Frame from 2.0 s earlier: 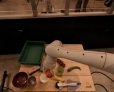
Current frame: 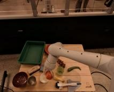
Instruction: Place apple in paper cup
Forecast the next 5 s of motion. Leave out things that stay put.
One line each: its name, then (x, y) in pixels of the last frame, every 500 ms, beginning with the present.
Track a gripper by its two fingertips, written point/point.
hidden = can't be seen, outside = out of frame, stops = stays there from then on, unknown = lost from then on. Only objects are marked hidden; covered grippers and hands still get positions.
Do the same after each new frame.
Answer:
red apple: (49, 75) (47, 75) (46, 75) (44, 75) (43, 75) (44, 77) (45, 78) stops
robot's right gripper: (47, 77)/(46, 76) (45, 77)/(44, 77) (43, 77)/(42, 77) (46, 78)/(37, 76) (49, 79)/(35, 76) (50, 79)/(35, 76) (52, 79)/(37, 77) (53, 78)/(38, 76) (53, 76)/(38, 75) stops

